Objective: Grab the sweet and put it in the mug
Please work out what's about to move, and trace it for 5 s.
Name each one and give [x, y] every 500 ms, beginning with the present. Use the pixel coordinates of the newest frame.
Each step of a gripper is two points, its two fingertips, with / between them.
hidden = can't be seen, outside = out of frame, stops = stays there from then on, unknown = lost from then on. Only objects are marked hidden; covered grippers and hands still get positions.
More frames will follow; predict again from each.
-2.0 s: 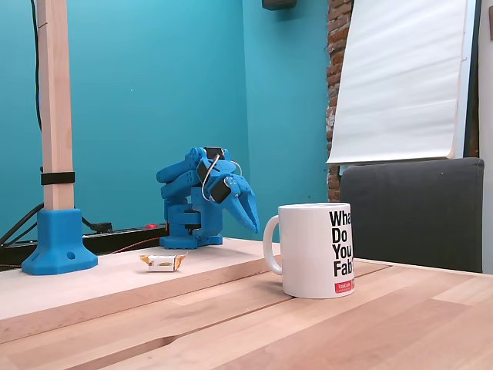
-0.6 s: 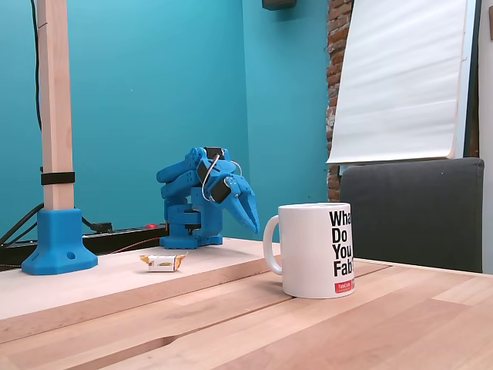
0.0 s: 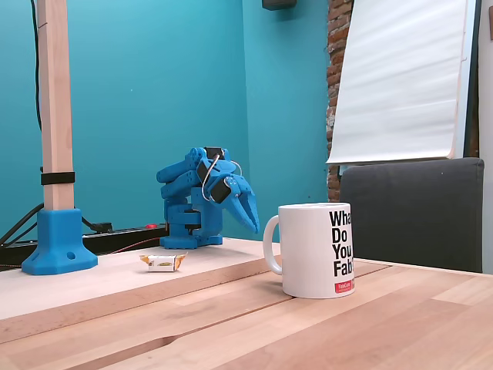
blue robot gripper: [258, 230]/[256, 233] [258, 230]/[256, 233] [254, 227]/[252, 229] [244, 219]/[241, 221] [234, 211]/[231, 212] [221, 204]/[218, 205] [207, 198]/[203, 199] [194, 192]/[190, 193] [188, 190]/[185, 190] [183, 187]/[179, 187] [178, 183]/[175, 184]

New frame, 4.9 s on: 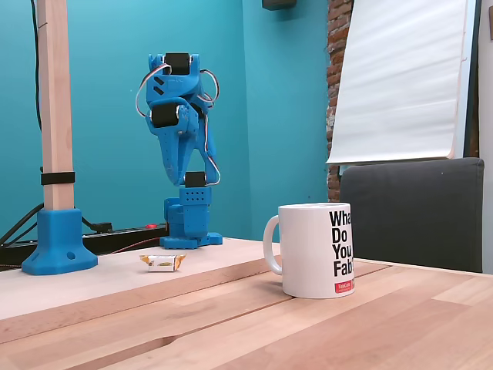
blue robot gripper: [180, 184]/[176, 185] [173, 178]/[170, 178] [172, 190]/[170, 191] [174, 203]/[173, 204] [175, 218]/[174, 219] [181, 223]/[180, 221] [183, 225]/[181, 223] [179, 231]/[176, 230] [174, 238]/[169, 238] [172, 240]/[169, 240] [172, 251]/[170, 253]

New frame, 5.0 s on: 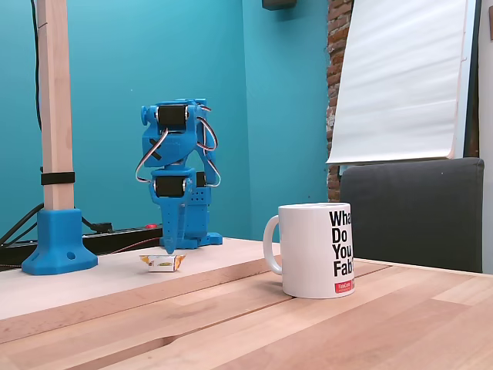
blue robot gripper: [172, 251]/[170, 253] [173, 255]/[172, 258] [173, 258]/[173, 262] [175, 260]/[174, 264] [176, 261]/[176, 265] [177, 263]/[177, 267] [177, 263]/[177, 268] [177, 264]/[176, 269] [178, 257]/[178, 261] [178, 244]/[177, 246] [177, 237]/[173, 238]

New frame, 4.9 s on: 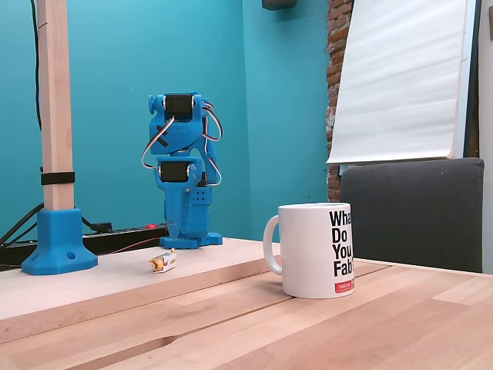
blue robot gripper: [176, 237]/[173, 237] [180, 237]/[170, 238] [177, 235]/[185, 238] [172, 234]/[193, 238] [164, 231]/[190, 235] [159, 231]/[186, 235] [153, 240]/[180, 244] [148, 249]/[175, 252] [147, 256]/[174, 259] [153, 260]/[182, 264] [156, 262]/[181, 267]

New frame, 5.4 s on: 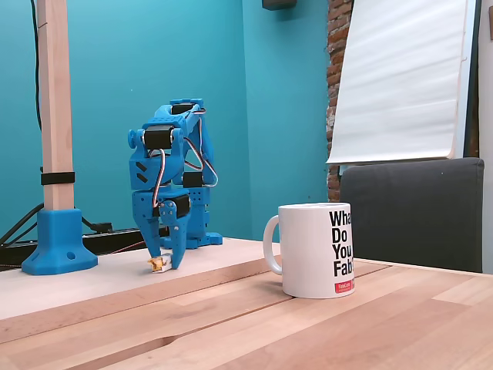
white and orange wrapped sweet: [162, 262] [158, 259] [142, 217] [147, 196] [153, 174] [198, 164] [254, 156] [288, 160] [305, 176] hidden hidden
blue robot gripper: [157, 262]/[175, 268] [156, 259]/[170, 266] [148, 218]/[155, 225] [156, 194]/[151, 201] [164, 169]/[147, 177] [209, 157]/[196, 165] [263, 149]/[258, 156] [296, 152]/[296, 160] [312, 168]/[316, 177] [313, 171]/[319, 183] [312, 171]/[317, 184]

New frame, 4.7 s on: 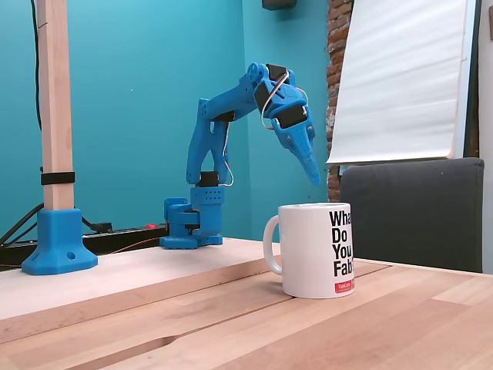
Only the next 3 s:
blue robot gripper: [312, 171]/[317, 184] [312, 171]/[317, 184] [290, 153]/[293, 160] [271, 176]/[272, 179] [256, 208]/[258, 210] [254, 222]/[256, 222] [254, 224]/[257, 224]

